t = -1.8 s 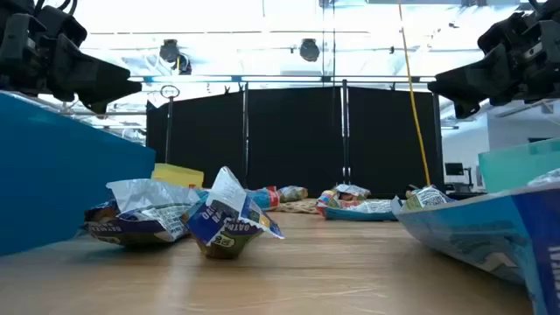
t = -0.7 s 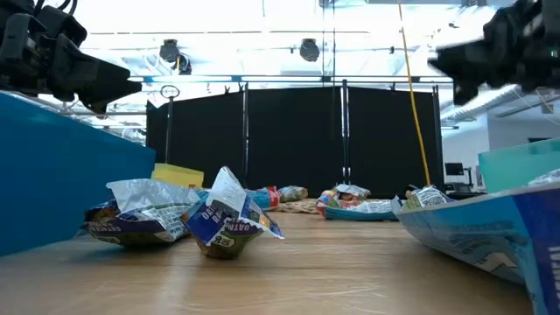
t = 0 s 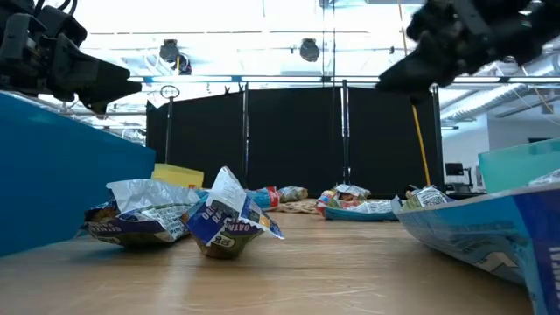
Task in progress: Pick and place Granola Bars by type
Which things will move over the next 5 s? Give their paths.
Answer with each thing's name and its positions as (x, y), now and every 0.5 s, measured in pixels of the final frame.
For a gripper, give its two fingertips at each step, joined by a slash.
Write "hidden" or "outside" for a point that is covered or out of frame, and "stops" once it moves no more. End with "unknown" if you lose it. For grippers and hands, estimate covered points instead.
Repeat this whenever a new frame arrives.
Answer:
light blue granola bar with red ends: (367, 208) (367, 208) (382, 201) (375, 202) (362, 163) (373, 64) (411, 4) (409, 9) (426, 10) (433, 18) (459, 12)
robot's right gripper: (375, 78)/(372, 86) (372, 143)/(365, 147) (434, 210)/(420, 210) (425, 208)/(418, 209) (400, 196)/(399, 196) (404, 47)/(404, 47) (434, 2)/(434, 2) (419, 18)/(419, 18) (432, 21)/(432, 21) (434, 35)/(434, 35) outside

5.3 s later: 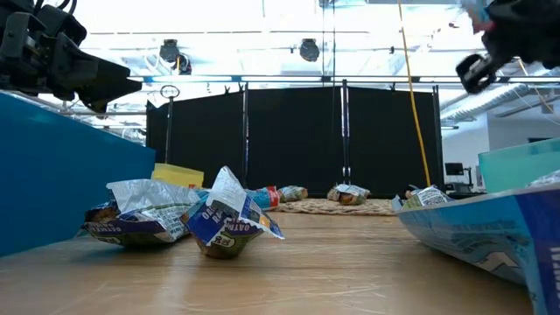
light blue granola bar with red ends: (474, 9) (447, 19) (501, 100) hidden hidden hidden hidden hidden hidden hidden hidden
robot's right gripper: (479, 12)/(479, 12) (464, 42)/(464, 42) outside outside outside outside outside outside outside stops

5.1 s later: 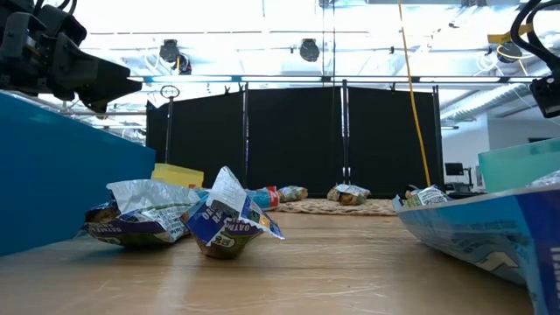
robot's right gripper: outside outside outside outside outside (478, 90)/(474, 100) (445, 79)/(445, 84) (420, 89)/(421, 95) (412, 70)/(410, 77) (413, 81)/(415, 86) (413, 84)/(417, 88)

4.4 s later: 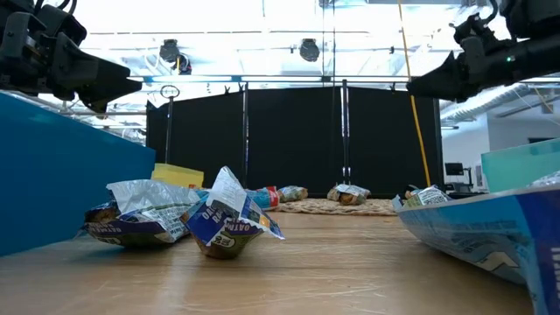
robot's right gripper: (411, 83)/(412, 88) (414, 83)/(417, 86) (413, 90)/(417, 94) (385, 79)/(389, 82) (332, 77)/(337, 78) (296, 83)/(299, 87) (273, 136)/(274, 138) (271, 178)/(272, 177) (266, 187)/(268, 186) stops

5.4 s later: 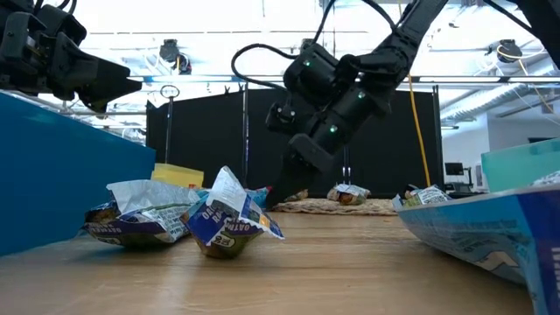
light blue granola bar with red ends: (233, 199) (233, 199) (232, 198) (232, 198) (232, 198) (228, 169) (224, 139) (269, 94) (346, 37) (417, 21) (481, 65)
robot's right gripper: (263, 203)/(265, 201) (262, 201)/(264, 199) (266, 203)/(267, 203) (266, 203)/(266, 203) (265, 202)/(265, 202) (264, 201)/(264, 201) (257, 161)/(257, 161) (285, 81)/(285, 81) outside outside outside

